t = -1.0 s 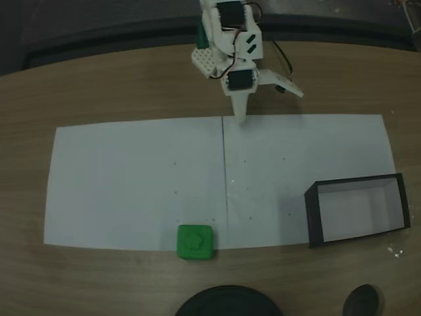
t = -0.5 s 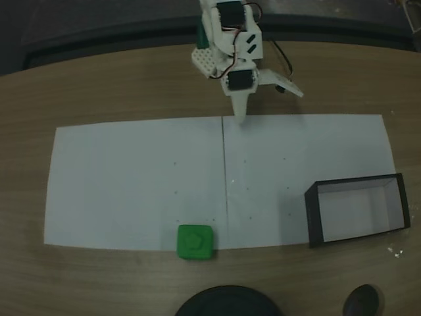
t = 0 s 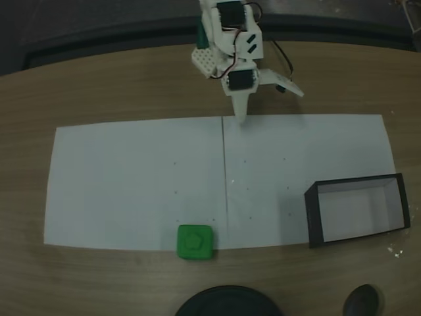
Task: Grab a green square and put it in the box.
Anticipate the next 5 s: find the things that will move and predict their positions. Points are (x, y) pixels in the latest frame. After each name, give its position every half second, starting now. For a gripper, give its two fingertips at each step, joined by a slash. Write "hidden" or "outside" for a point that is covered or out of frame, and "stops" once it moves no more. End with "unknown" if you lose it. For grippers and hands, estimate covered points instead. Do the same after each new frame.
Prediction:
green cube block: (195, 242) (195, 242) (195, 242) (195, 242) (195, 242) (236, 235) (277, 228) (344, 197) (398, 170) (382, 194) (363, 208)
white robot gripper: (241, 123)/(240, 120) (226, 135)/(226, 131) (213, 128)/(214, 127) (201, 210)/(204, 192) (185, 263)/(193, 230) (233, 253)/(235, 224) (282, 243)/(277, 218) (355, 202)/(339, 185) (413, 167)/(387, 156) (404, 197)/(377, 178) (401, 186)/(378, 174)

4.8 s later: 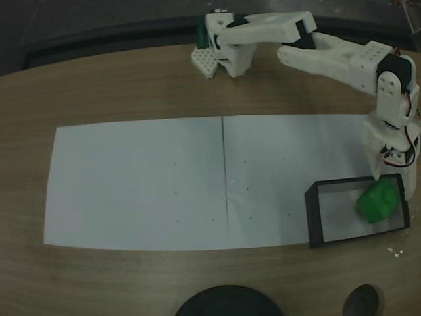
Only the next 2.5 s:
green cube block: (378, 201) (340, 219) stops
white robot gripper: (408, 200)/(376, 180) (391, 165)/(382, 165) outside outside outside (236, 127)/(236, 124)

